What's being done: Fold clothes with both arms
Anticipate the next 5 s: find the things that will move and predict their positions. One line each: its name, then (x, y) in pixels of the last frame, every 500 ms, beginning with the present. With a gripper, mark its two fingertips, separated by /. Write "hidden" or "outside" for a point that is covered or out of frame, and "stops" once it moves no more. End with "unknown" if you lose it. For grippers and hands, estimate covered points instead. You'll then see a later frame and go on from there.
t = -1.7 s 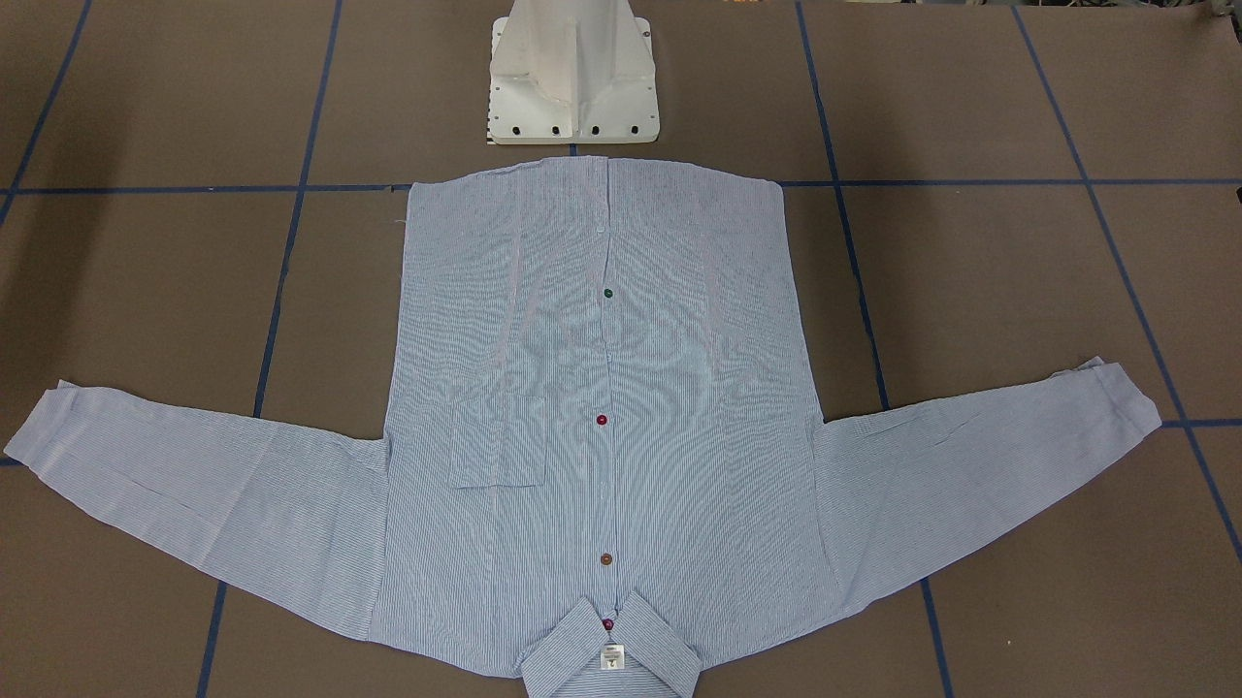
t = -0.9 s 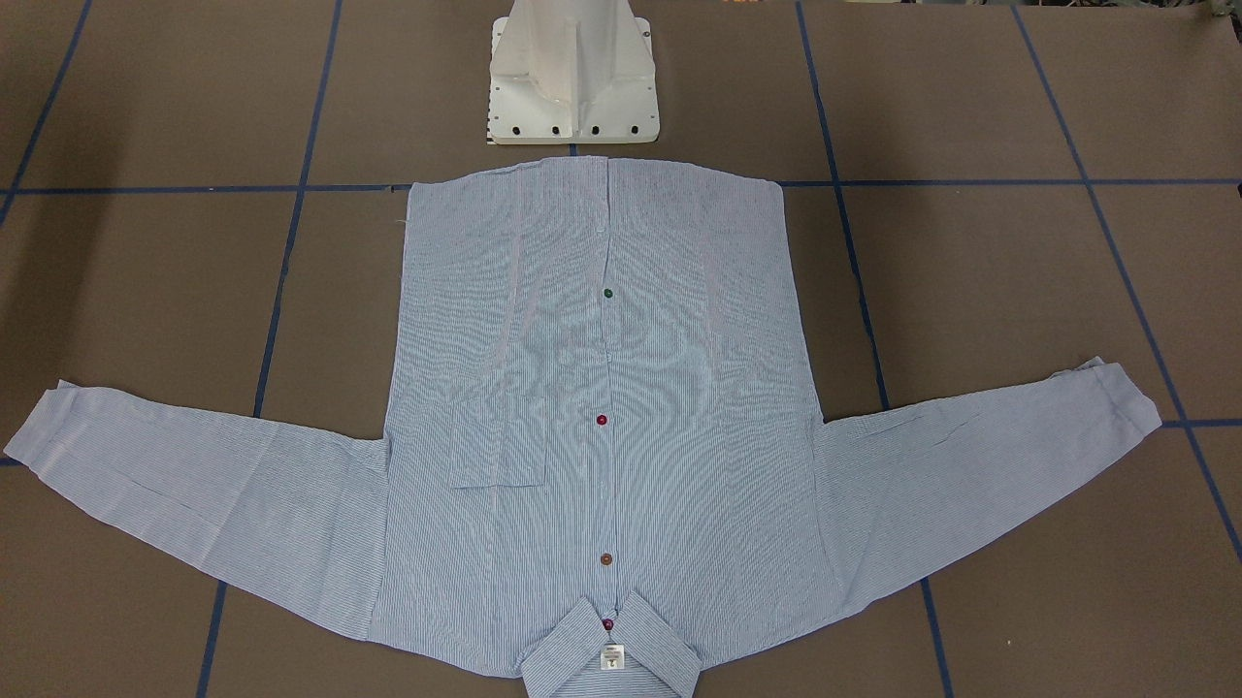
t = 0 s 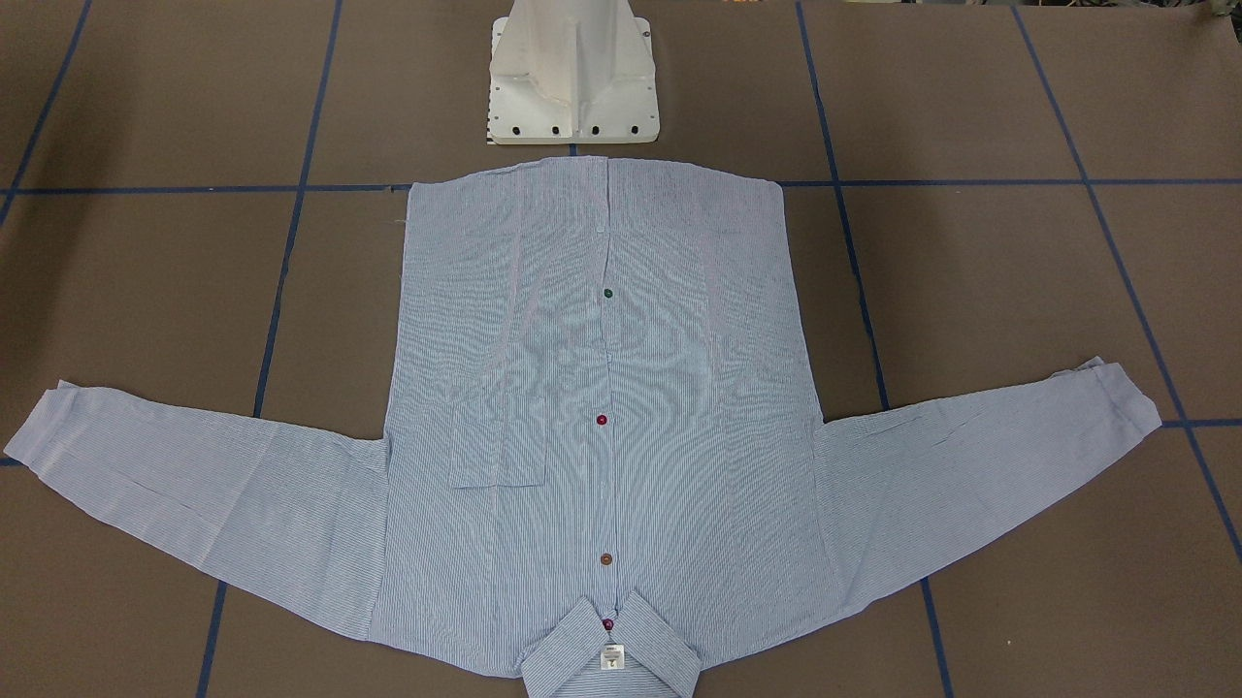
light blue striped shirt: (598, 434) (598, 434) (598, 434) (598, 434) (598, 434) (598, 434) (598, 434) (598, 434) (598, 434) (611, 434) (625, 434)
robot's right gripper: outside outside outside (41, 353)/outside (58, 381)/(4, 378) (67, 384)/(20, 381) (75, 386)/(30, 383) (75, 393)/(37, 390) (66, 394)/(52, 393) (67, 386)/(67, 386) (173, 398)/(173, 398)

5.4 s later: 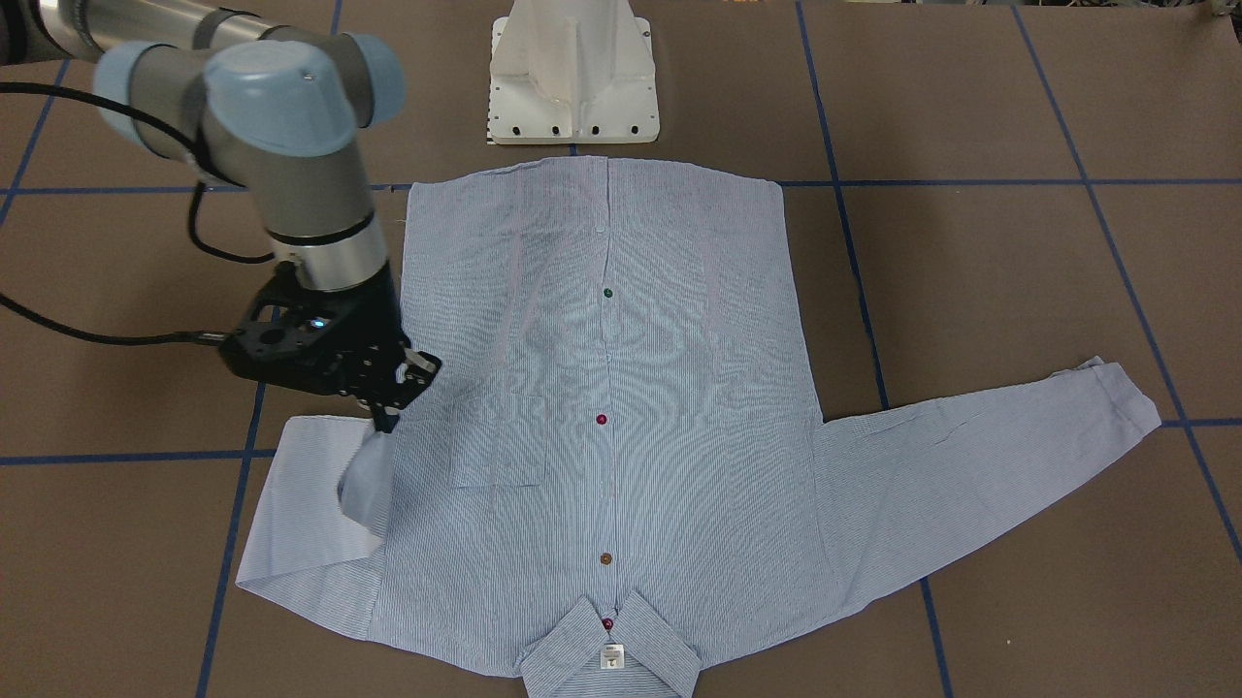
robot's left gripper: outside outside outside outside outside outside/(1207, 274) (1184, 348)/(1112, 325) (1145, 365)/(1082, 347) (1129, 378)/(1080, 365) (1125, 378)/(1085, 368) (1099, 374)/(1098, 374)
robot's right gripper: (380, 426)/(380, 426) (645, 468)/(645, 468) (772, 435)/(765, 434) (814, 428)/(739, 413) (680, 448)/(591, 428) (451, 427)/(355, 421) (146, 353)/(37, 366) outside outside stops

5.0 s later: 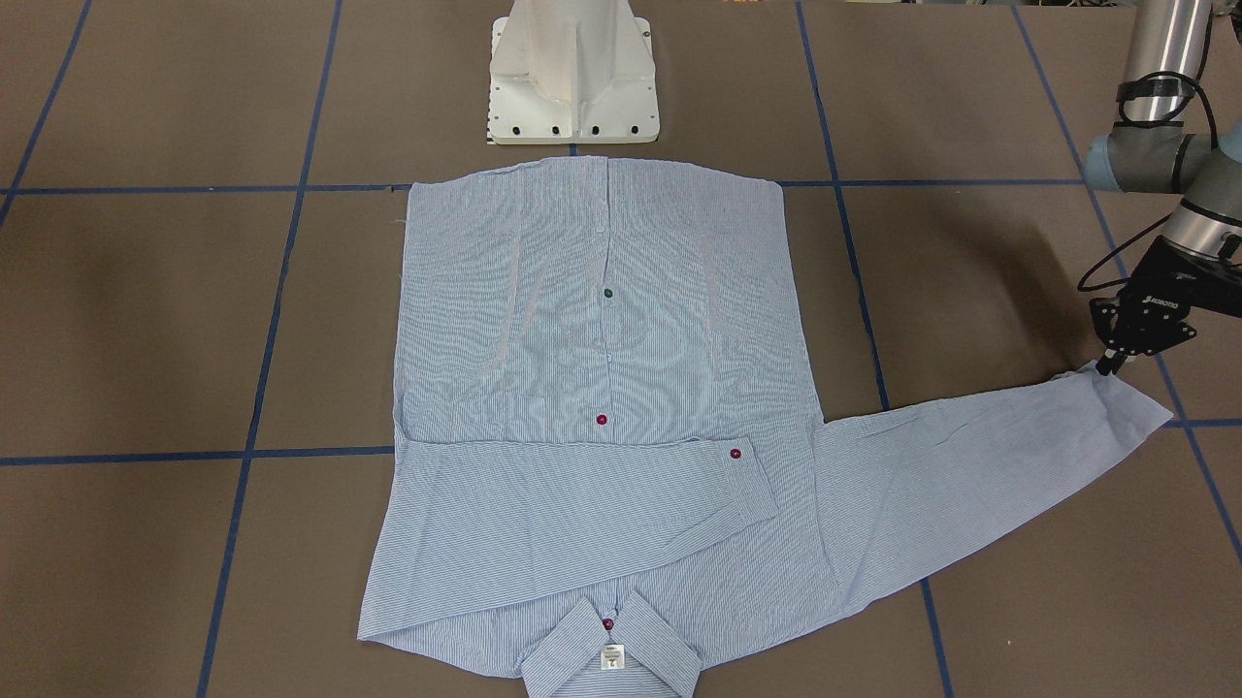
light blue striped shirt: (656, 430) (654, 430) (640, 429) (623, 427) (614, 424) (607, 422) stops
robot's left gripper: (1099, 374)/(1098, 374) (1066, 378)/(1065, 378) (1001, 409)/(1001, 409) (790, 422)/(790, 422) (597, 375)/(595, 375) (530, 360)/(527, 360) (534, 340)/(479, 328) (585, 315)/(512, 288) (671, 251)/(601, 215) (768, 231)/(699, 201) (826, 212)/(763, 193)
robot's right gripper: outside outside outside outside outside outside outside outside (109, 215)/(19, 217) (304, 182)/(228, 177) (384, 158)/(316, 152)

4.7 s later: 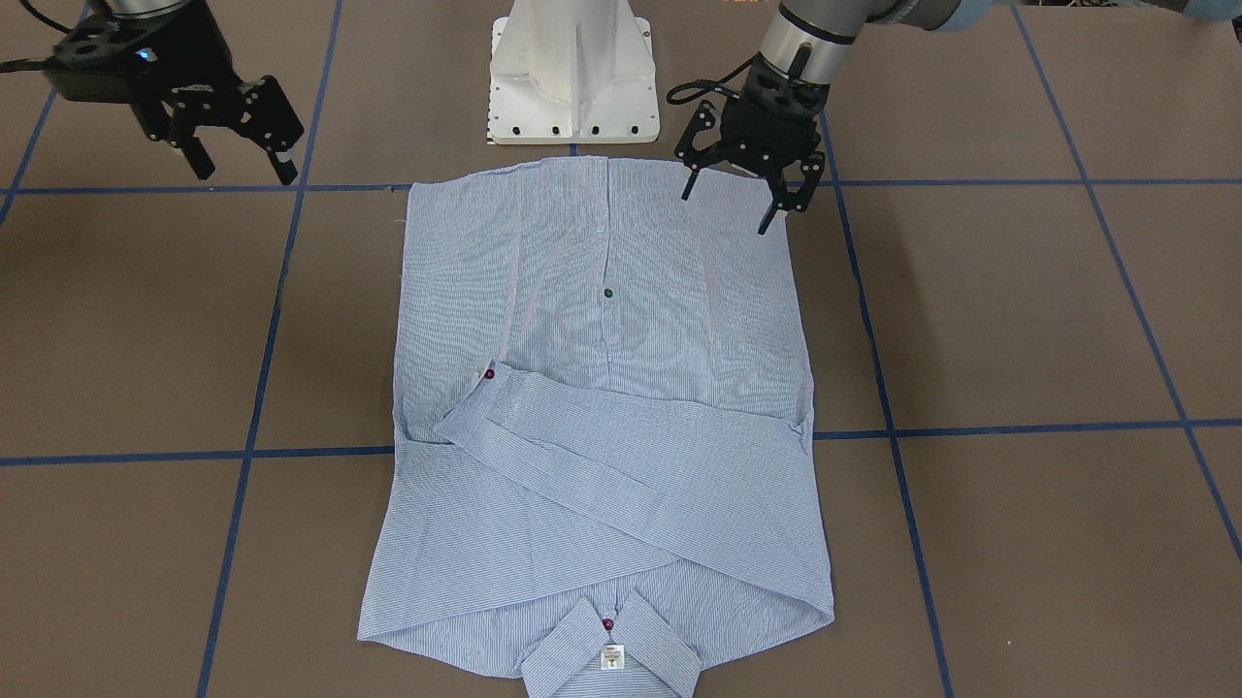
robot's left gripper: (807, 226)/(740, 201) (814, 202)/(755, 188) (805, 199)/(750, 191) (796, 198)/(752, 193) (783, 195)/(754, 191) (783, 195)/(754, 191) (770, 194)/(762, 193) (764, 193)/(764, 192) stops
robot's right gripper: (351, 171)/(280, 165) (391, 154)/(324, 149) (393, 153)/(327, 148) (394, 153)/(327, 148) (396, 151)/(330, 147) (398, 150)/(332, 145) (398, 150)/(332, 145) (404, 146)/(340, 141) (411, 156)/(350, 152) (412, 181)/(359, 181) (412, 196)/(384, 195)

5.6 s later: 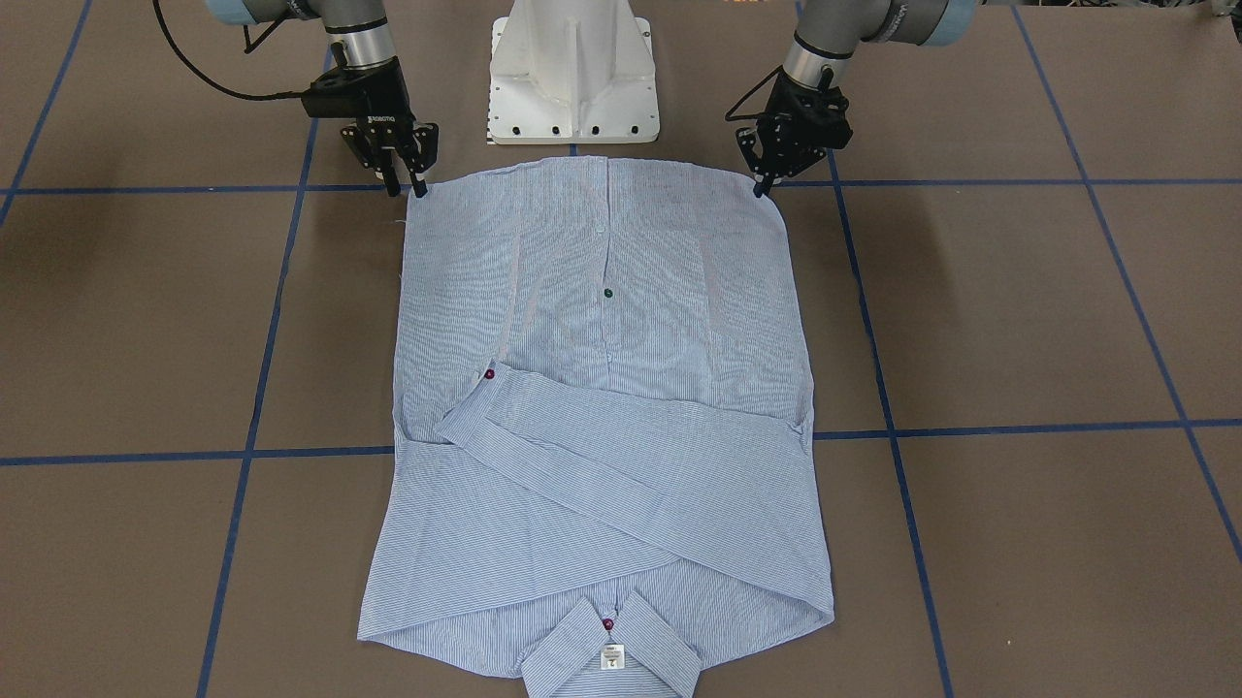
light blue striped shirt: (603, 421) (603, 421) (602, 419) (595, 412) (587, 316) (586, 315) (589, 357) (592, 391) (594, 404) (596, 414) (596, 416)
robot's left gripper: (759, 198)/(758, 198) (759, 198)/(758, 198) (758, 198)/(757, 198) (741, 159)/(740, 159) (740, 25)/(739, 24) (732, 74)/(732, 73) (723, 208)/(722, 208) (768, 299)/(767, 298) (796, 419)/(795, 419) (831, 469)/(830, 468) (833, 475)/(830, 475)
robot's right gripper: (422, 202)/(396, 200) (427, 197)/(408, 196) (421, 194)/(421, 194) (402, 170)/(401, 170) (374, 69)/(373, 69) (355, 87)/(354, 87) (375, 203)/(375, 203) (370, 307)/(369, 307) (416, 454)/(416, 454) (390, 516)/(389, 516) (383, 522)/(382, 522)

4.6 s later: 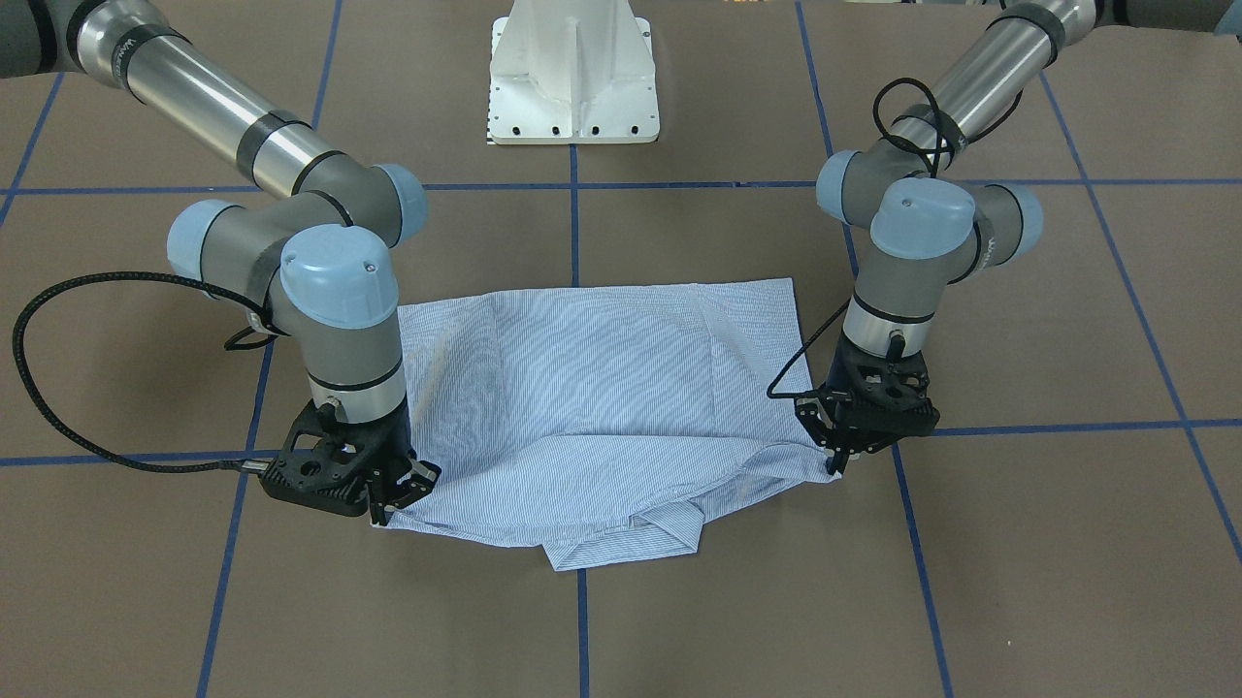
light blue striped shirt: (596, 415) (596, 416) (596, 417) (596, 417) (596, 417) (596, 417) (597, 419) (597, 421) (603, 427) (609, 464) (615, 502)
robot's left gripper: (833, 471)/(832, 471) (835, 476)/(827, 474) (876, 455)/(817, 430) (870, 360)/(805, 330) (803, 319)/(750, 299) (800, 316)/(756, 301) (789, 308)/(752, 296) (765, 300)/(763, 299) (794, 326)/(792, 326) (836, 436)/(834, 436) (845, 576)/(843, 576)
robot's right gripper: (386, 519)/(385, 519) (384, 522)/(382, 522) (393, 502)/(332, 495) (361, 464)/(278, 459) stops

